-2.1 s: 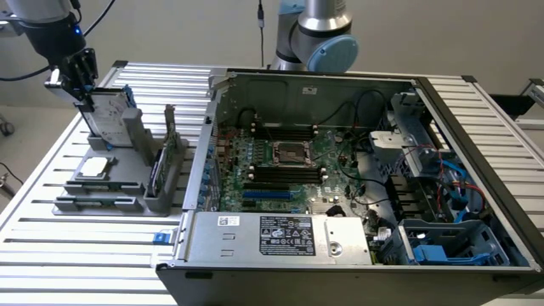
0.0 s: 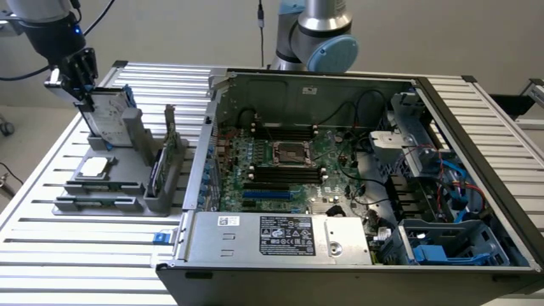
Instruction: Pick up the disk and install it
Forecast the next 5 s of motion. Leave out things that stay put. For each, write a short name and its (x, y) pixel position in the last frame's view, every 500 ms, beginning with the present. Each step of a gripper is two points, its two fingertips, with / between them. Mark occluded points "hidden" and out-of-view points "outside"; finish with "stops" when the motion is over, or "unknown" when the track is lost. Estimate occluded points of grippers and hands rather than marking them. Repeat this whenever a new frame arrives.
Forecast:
hard disk in blue caddy: (114, 120) (112, 116) (111, 114) (110, 111) (108, 108) (106, 102) (103, 94) (102, 87) (101, 79) (104, 70) (111, 59)
gripper: (96, 106)/(91, 113) (94, 102)/(89, 110) (92, 99)/(88, 106) (90, 96)/(86, 103) (89, 92)/(84, 100) (86, 88)/(82, 95) (82, 79)/(77, 86) (78, 72)/(73, 79) (78, 64)/(73, 71) (84, 54)/(79, 61) (92, 43)/(87, 50)

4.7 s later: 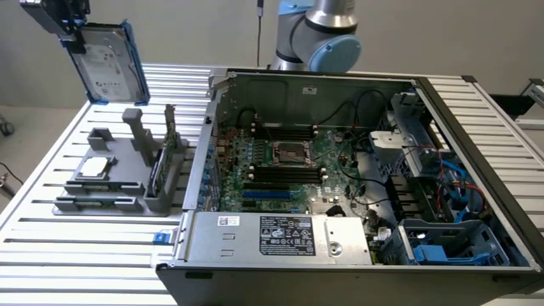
hard disk in blue caddy: (107, 65) (114, 55) (122, 44) (131, 33) (142, 26) (155, 22) (167, 24) (179, 26) (192, 30) (207, 34) (222, 37)
gripper: (87, 50)/(82, 57) (95, 39)/(90, 46) (103, 27)/(98, 34) (111, 14)/(106, 21) (121, 3)/(116, 9) outside/(129, 5) (145, 0)/(141, 7) (158, 3)/(154, 10) (172, 6)/(169, 13) (187, 10)/(185, 17) (203, 13)/(201, 21)

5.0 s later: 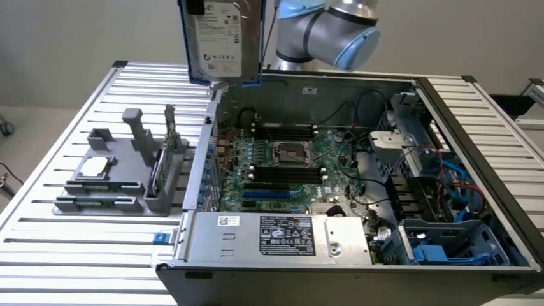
hard disk in blue caddy: (222, 37) (239, 41) (256, 45) (273, 48) (292, 51) (310, 53) (327, 56) (344, 59) (361, 63) (378, 68) (395, 74)
gripper: (203, 13)/(201, 21) (219, 17)/(218, 25) (235, 21)/(235, 29) (252, 24)/(253, 33) (270, 28)/(271, 37) (287, 32)/(289, 41) (305, 36)/(307, 45) (322, 40)/(325, 50) (337, 45)/(341, 55) (352, 51)/(357, 61) (368, 57)/(373, 68)

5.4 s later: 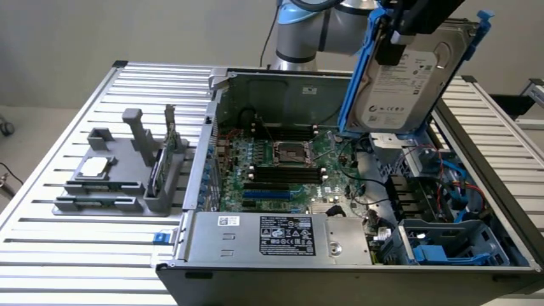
hard disk in blue caddy: (408, 79) (427, 86) (445, 93) (463, 101) (478, 112) (488, 127) (498, 142) (508, 158) (510, 169) (505, 177) (499, 184)
gripper: (381, 62)/(388, 74) (398, 69)/(406, 81) (416, 76)/(425, 89) (434, 83)/(444, 97) (450, 92)/(461, 106) (466, 102)/(478, 118) (482, 115)/(496, 132) (494, 136)/(509, 155) (502, 158)/(517, 178) (496, 163)/(511, 184) (485, 165)/(499, 185)

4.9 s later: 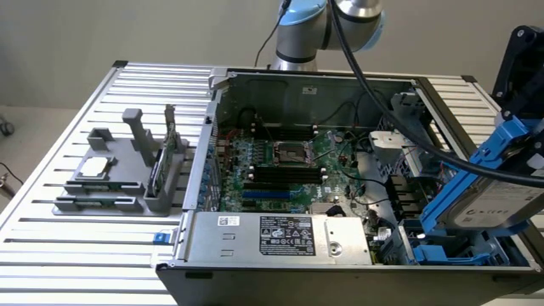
hard disk in blue caddy: (501, 184) (494, 185) (487, 187) (485, 187) (485, 187) (484, 189) (482, 191) stops
gripper: (487, 165)/(501, 185) (478, 166)/(491, 185) (472, 170)/(484, 188) (471, 170)/(483, 189) (471, 170)/(483, 189) (471, 170)/(483, 189) (468, 174)/(480, 192) stops

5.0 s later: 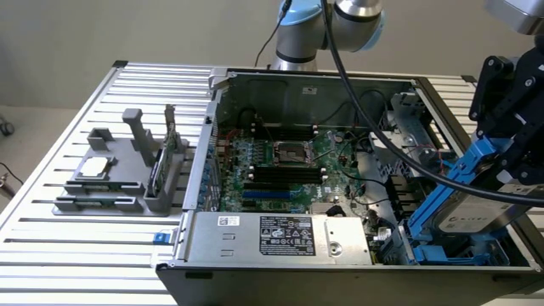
hard disk in blue caddy: (479, 195) (480, 195) (479, 197) (478, 198) (477, 198) (476, 198) (475, 198) (473, 199) (471, 201) (469, 203) (468, 204)
gripper: (467, 176)/(478, 194) (467, 177)/(477, 195) (465, 179)/(476, 197) (464, 180)/(475, 198) (463, 180)/(474, 198) (462, 179)/(473, 197) (462, 180)/(472, 198) (460, 181)/(470, 199) (457, 182)/(467, 200) (455, 184)/(464, 202) (453, 185)/(463, 202)

